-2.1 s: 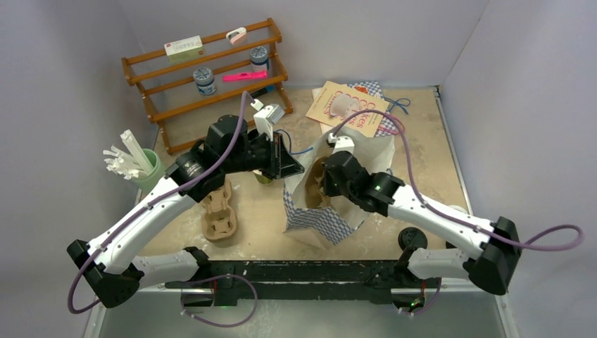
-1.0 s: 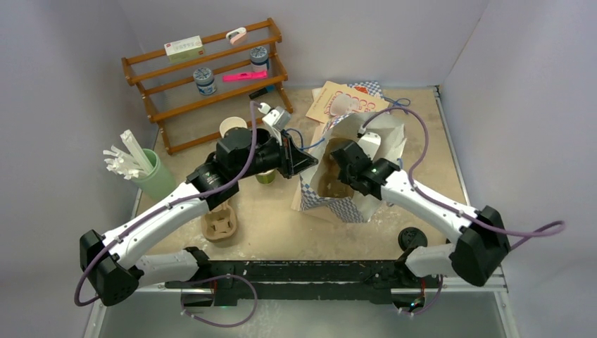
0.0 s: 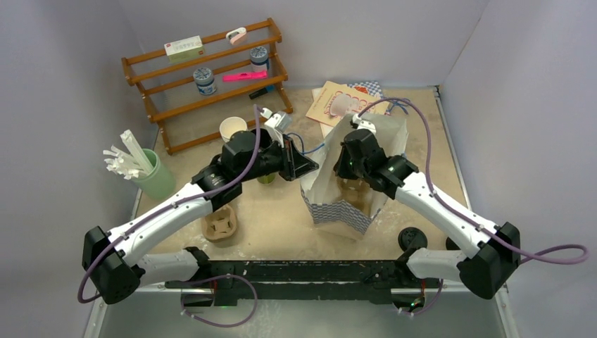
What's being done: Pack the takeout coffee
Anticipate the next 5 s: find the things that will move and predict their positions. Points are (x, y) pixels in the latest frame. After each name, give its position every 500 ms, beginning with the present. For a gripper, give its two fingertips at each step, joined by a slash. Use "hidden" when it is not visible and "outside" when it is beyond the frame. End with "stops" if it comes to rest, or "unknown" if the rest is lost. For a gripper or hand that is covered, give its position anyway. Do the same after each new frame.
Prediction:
blue checkered paper bag: (352, 176) (339, 189) (332, 195) (332, 192) (330, 191) (328, 186) (325, 182) (330, 178) (336, 179) (341, 177) (341, 185)
brown pulp cup carrier: (353, 186) (345, 194) (340, 199) (340, 199) (339, 197) (336, 193) (333, 189) (327, 180) (326, 180) (338, 182) (336, 189)
robot's left gripper: (317, 165)/(318, 165) (318, 165)/(319, 165) (303, 159)/(323, 160) (292, 140)/(300, 142) (326, 120)/(346, 128) (324, 138)/(335, 144) (322, 146)/(322, 146) (303, 142)/(304, 143) (308, 154)/(309, 154) (315, 155)/(316, 156) (321, 153)/(323, 153)
robot's right gripper: (335, 167)/(336, 167) (337, 160)/(351, 160) (340, 124)/(367, 123) (356, 144)/(382, 147) (362, 159)/(381, 164) (363, 161)/(370, 163) (366, 157)/(366, 157) (377, 148)/(377, 148) (381, 162)/(381, 162) (376, 153)/(376, 153) (358, 136)/(358, 136)

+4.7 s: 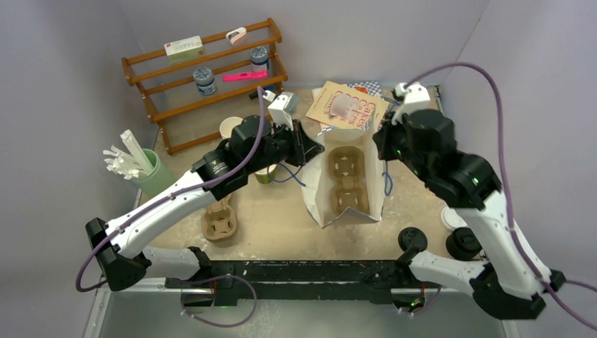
blue checkered paper bag: (343, 175) (339, 179) (332, 155) (323, 135) (320, 132) stops
brown pulp cup carrier: (348, 181) (332, 181) (327, 156) (321, 137) (319, 138) stops
robot's left gripper: (323, 147)/(324, 148) (320, 153)/(323, 153) (303, 120)/(305, 120) (295, 102)/(309, 98) (275, 78)/(296, 75) (223, 119)/(246, 111) (241, 144)/(255, 136) (245, 142)/(253, 138) (245, 143)/(252, 140) (246, 143)/(247, 142) (246, 142)/(247, 142)
robot's right gripper: (374, 134)/(374, 134) (362, 136)/(362, 136) (351, 116)/(351, 116) (342, 87)/(358, 88) (348, 78)/(377, 81) (362, 100)/(389, 103) (363, 109)/(390, 112) stops

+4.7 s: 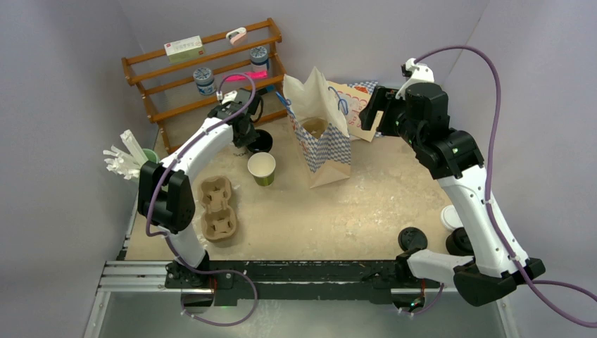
dark coffee cup: (259, 141) (253, 135) (247, 128) (249, 136) (284, 205) (304, 210) (323, 213) (342, 216) stops
robot's left gripper: (246, 142)/(247, 142) (245, 140)/(246, 140) (242, 127)/(243, 127) (230, 133)/(231, 132) (272, 200)/(273, 200) (320, 206)/(321, 206) (332, 203)/(333, 203) (334, 205)/(335, 206) stops
robot's right gripper: (362, 113)/(388, 116) (362, 113)/(388, 116) (361, 113)/(388, 116) (363, 120)/(391, 123) (386, 162)/(412, 177) (443, 194)/(461, 221) (459, 212)/(466, 240) (467, 220)/(469, 248) (477, 223)/(480, 250) (470, 226)/(472, 252) (466, 227)/(468, 251)

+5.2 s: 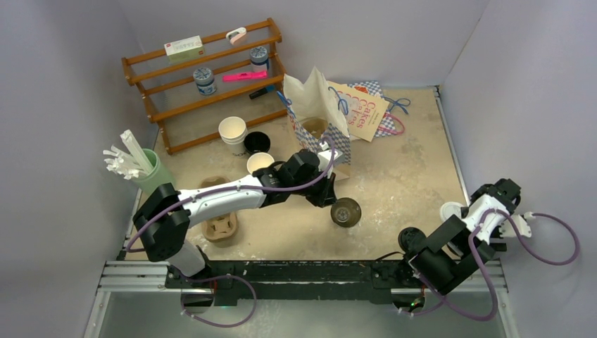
black cup lid: hidden (434, 208) (413, 185) (406, 179) stops
stack of black lids: hidden (433, 210) (412, 187) (405, 181) stops
white cup lid: (452, 214) (441, 189) stops
robot's right gripper: (465, 225)/(467, 249) (432, 193)/(438, 215) (409, 157)/(422, 180) (408, 168)/(424, 189) (401, 170)/(416, 189) (402, 167)/(415, 182) (405, 160)/(419, 176) (407, 167)/(424, 181) (404, 161)/(426, 173) (399, 163)/(422, 173) (399, 166)/(420, 175)

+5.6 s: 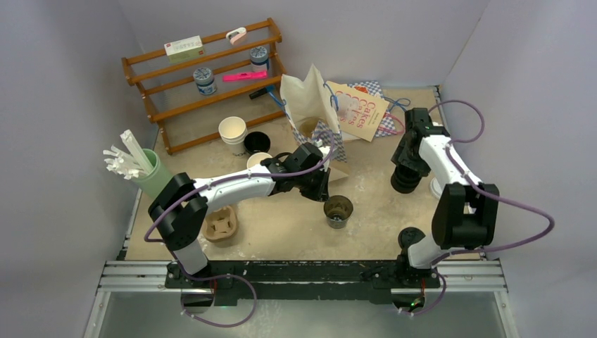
dark coffee cup: (338, 211) (335, 212) (333, 213) (325, 208) (320, 205) stops
black cup lid: (406, 176) (395, 174) (384, 173) (375, 177) (363, 183) (345, 193) (330, 204) (320, 209) (318, 207) stops
robot's left gripper: (328, 200)/(329, 200) (323, 202)/(323, 202) (322, 201)/(323, 201) (315, 194)/(316, 194) (308, 196)/(309, 196) (305, 195)/(311, 197) (287, 199)/(294, 199) (274, 206)/(280, 205) (279, 207)/(284, 205) (286, 208)/(291, 207) (290, 209)/(294, 207)
robot's right gripper: (401, 166)/(420, 174) (400, 158)/(420, 168) (376, 166)/(397, 172) (371, 173)/(391, 177) (357, 177)/(377, 178) (337, 192)/(355, 186) (322, 209)/(340, 198) (311, 214)/(327, 200) (312, 206)/(329, 193) (310, 207)/(327, 194) (308, 206)/(324, 194)

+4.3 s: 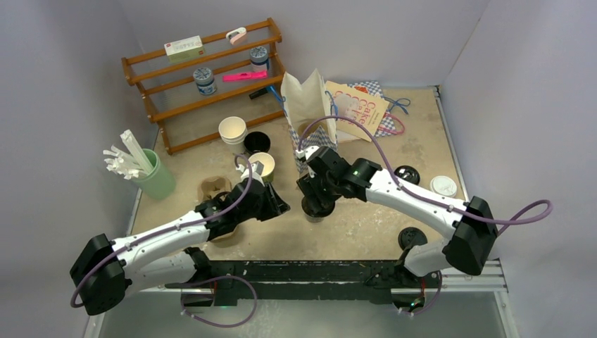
robot's left gripper: (283, 208)/(288, 206) (289, 209)/(294, 207) (294, 208)/(298, 206) (297, 208)/(301, 206) (298, 210)/(302, 208) (298, 210)/(302, 208) (295, 216)/(300, 213) (300, 222)/(304, 218) (311, 229)/(315, 225) (316, 230)/(322, 223) (312, 228)/(317, 221)

